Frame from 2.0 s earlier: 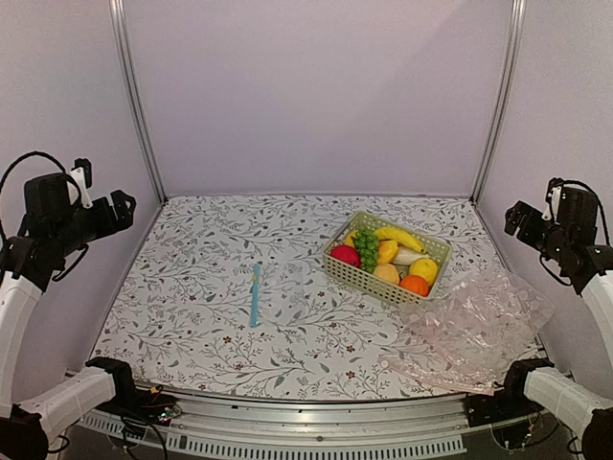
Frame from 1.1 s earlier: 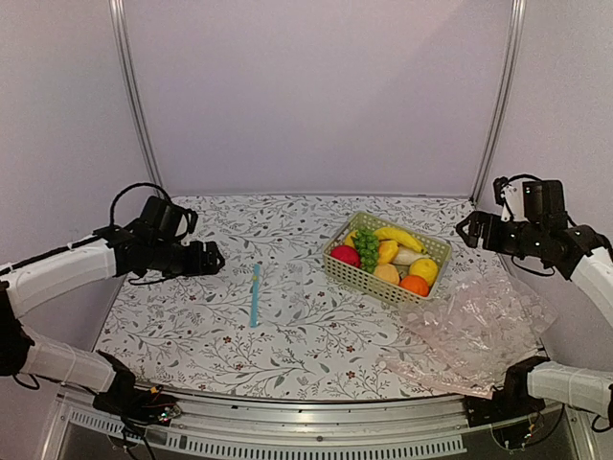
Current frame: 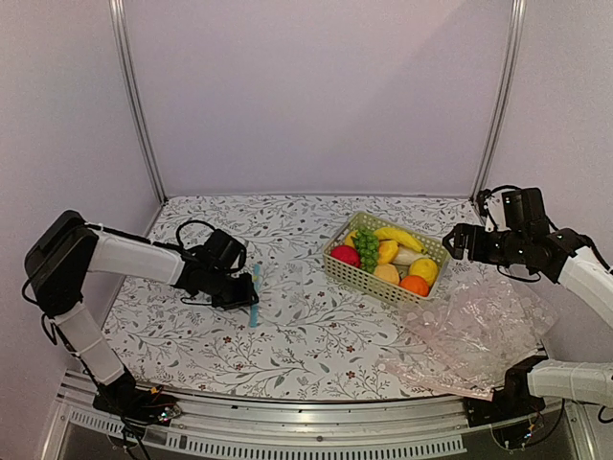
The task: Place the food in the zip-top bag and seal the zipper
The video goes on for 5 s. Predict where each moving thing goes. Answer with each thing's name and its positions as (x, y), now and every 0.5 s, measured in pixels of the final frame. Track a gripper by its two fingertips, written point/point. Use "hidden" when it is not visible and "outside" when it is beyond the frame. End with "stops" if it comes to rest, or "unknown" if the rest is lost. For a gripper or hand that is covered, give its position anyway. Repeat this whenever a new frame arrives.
clear zip-top bag with blue zipper: (278, 294) (278, 294) (280, 294) (280, 294) (280, 294) (280, 294) (281, 294) (283, 293) (283, 292) (283, 288) (285, 275)
robot's left gripper: (248, 302)/(258, 300) (252, 302)/(256, 301) (254, 302)/(254, 302) (264, 287)/(274, 286) (244, 298)/(260, 294) (247, 312)/(259, 308) (255, 312)/(264, 309) (257, 312)/(265, 308) (258, 312)/(266, 309) (251, 312)/(263, 307) (213, 277)/(239, 267)
robot's right gripper: (444, 241)/(476, 247) (445, 241)/(476, 246) (446, 239)/(478, 245) (409, 255)/(443, 251) (319, 283)/(355, 273) (293, 299)/(324, 295) (292, 308)/(322, 306) (290, 310)/(316, 310) (285, 311)/(303, 312) (289, 310)/(291, 310) (289, 255)/(290, 255)

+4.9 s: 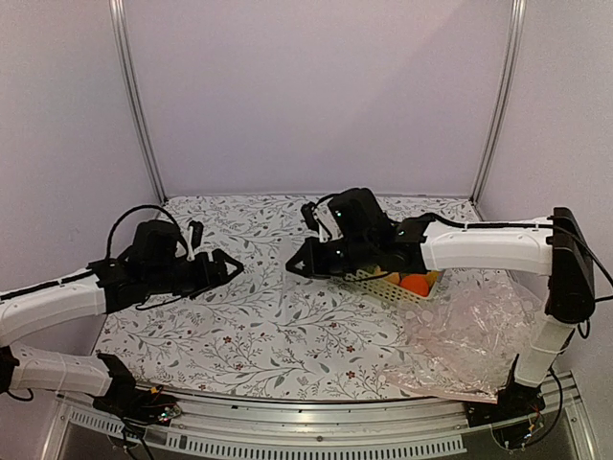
clear zip-top bag with blue zipper: (285, 278) (285, 266) (284, 251) (304, 264) (307, 259) (306, 271) (299, 273) (297, 248) (294, 233) (290, 217) (285, 215)
robot's left gripper: (219, 279)/(243, 268) (214, 275)/(237, 265) (231, 245)/(244, 231) (236, 237)/(242, 226) (264, 239)/(270, 251) (293, 257)/(299, 271) (297, 260)/(297, 260) (287, 226)/(287, 226) (270, 197)/(270, 197) (279, 194)/(279, 194) (273, 190)/(273, 190)
robot's right gripper: (288, 267)/(290, 268) (290, 252)/(292, 252) (293, 231)/(294, 231) (294, 209)/(295, 209) (294, 210)/(295, 211) (290, 223)/(291, 223) (289, 225)/(302, 227) (324, 220)/(345, 222) (315, 250)/(328, 247) (299, 261)/(309, 262) (295, 262)/(300, 262)

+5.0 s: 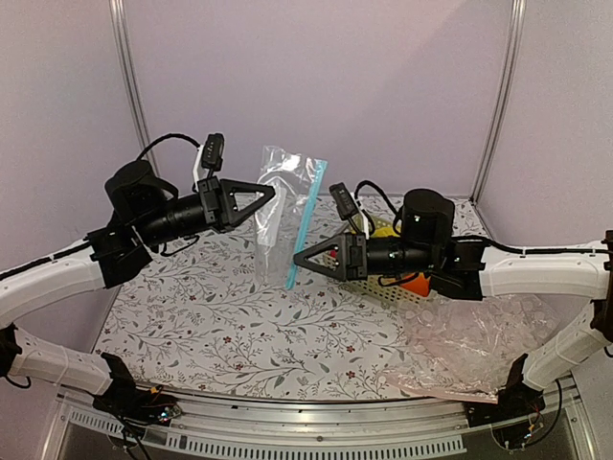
clear zip-top bag with blue zipper: (284, 215) (283, 216) (280, 216) (303, 228) (321, 233) (323, 228) stops
robot's left gripper: (273, 190)/(273, 190) (270, 191)/(270, 191) (264, 191)/(264, 191) (259, 208)/(266, 197) (255, 252)/(282, 271) (298, 263)/(326, 301) (306, 244)/(328, 265) (306, 247)/(326, 265) (310, 249)/(322, 260) (308, 248)/(318, 256) (312, 251)/(312, 251)
robot's right gripper: (295, 261)/(299, 261) (288, 262)/(291, 261) (288, 256)/(288, 256) (292, 256)/(293, 256) (307, 239)/(309, 240) (309, 236)/(311, 237) stops

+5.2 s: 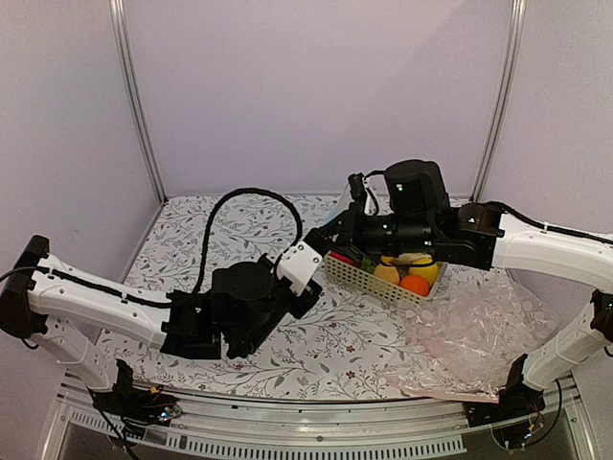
clear zip-top bag with blue zipper: (329, 230) (337, 238) (339, 253) (342, 262) (344, 268) (343, 273) stops
robot's left gripper: (312, 253)/(312, 253) (319, 265)/(319, 265) (316, 272)/(316, 272) (311, 282)/(311, 282) (297, 272)/(325, 305) (309, 240)/(341, 259) (325, 261)/(350, 276) (330, 261)/(346, 269) (331, 260)/(345, 266) (331, 258)/(341, 264) (337, 263)/(337, 263)
robot's right gripper: (315, 236)/(317, 237) (340, 224)/(342, 226) (360, 219)/(362, 221) (367, 219)/(370, 221) (372, 215)/(374, 218) (361, 227)/(364, 230) (361, 228)/(364, 230) (361, 228)/(363, 230) (361, 228)/(363, 230) (359, 229)/(362, 231) (356, 227)/(365, 234)

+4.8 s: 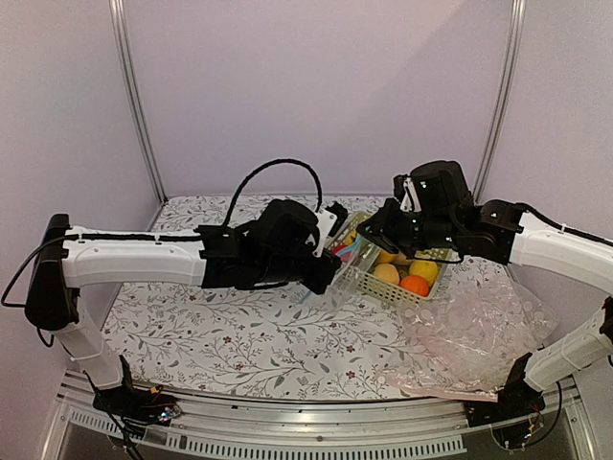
clear zip-top bag with blue zipper: (339, 276) (337, 272) (335, 271) (334, 271) (333, 271) (326, 265) (323, 258) (324, 267) (319, 274) (316, 271) (311, 270)
robot's left gripper: (338, 263)/(338, 263) (332, 261)/(332, 261) (332, 262)/(332, 262) (331, 264)/(331, 264) (329, 265)/(329, 265) (311, 254)/(311, 254) (287, 248)/(287, 248) (299, 259)/(299, 259) (312, 272)/(312, 272) (311, 267)/(311, 267) (288, 263)/(288, 263)
robot's right gripper: (358, 229)/(361, 231) (356, 229)/(374, 239) (340, 250)/(359, 256) (333, 250)/(351, 255) (335, 249)/(352, 252) (338, 254)/(348, 255) (347, 253)/(355, 254) (343, 257)/(356, 258) (323, 274)/(343, 274) (318, 278)/(342, 279) (333, 271)/(359, 272)

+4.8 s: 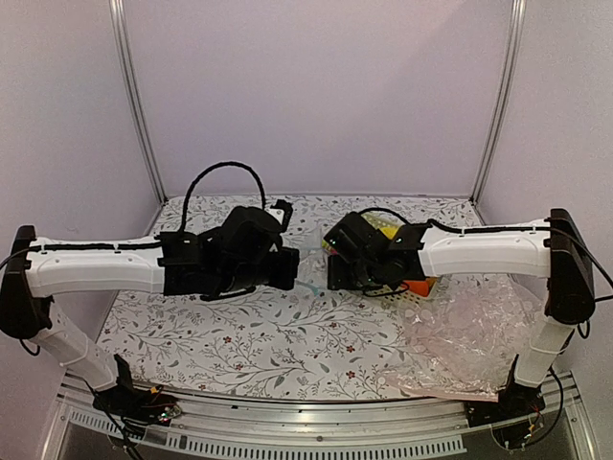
clear zip-top bag with blue zipper: (313, 268) (308, 274) (308, 287) (309, 288) (309, 288) (309, 288) (309, 288) (309, 288) (310, 287) (315, 284) (319, 281)
yellow-orange mango: hidden hidden hidden (386, 252) (386, 252) (386, 252) (386, 253) (387, 252) (395, 244) (404, 231) (376, 242)
robot's left gripper: (296, 261)/(296, 261) (286, 265)/(286, 265) (292, 282)/(292, 282) (296, 282)/(296, 282) (295, 282)/(295, 282) (295, 282)/(295, 282) (297, 282)/(297, 282) (297, 282)/(297, 282) (297, 281)/(297, 281) (301, 275)/(301, 275) (308, 274)/(308, 274)
robot's right gripper: (331, 274)/(356, 275) (322, 273)/(351, 274) (329, 260)/(363, 263) (383, 252)/(418, 256) (400, 253)/(425, 258) (391, 242)/(413, 254) (383, 243)/(403, 257) (382, 244)/(396, 255) (401, 230)/(416, 240) (422, 209)/(439, 217) (381, 230)/(401, 231)

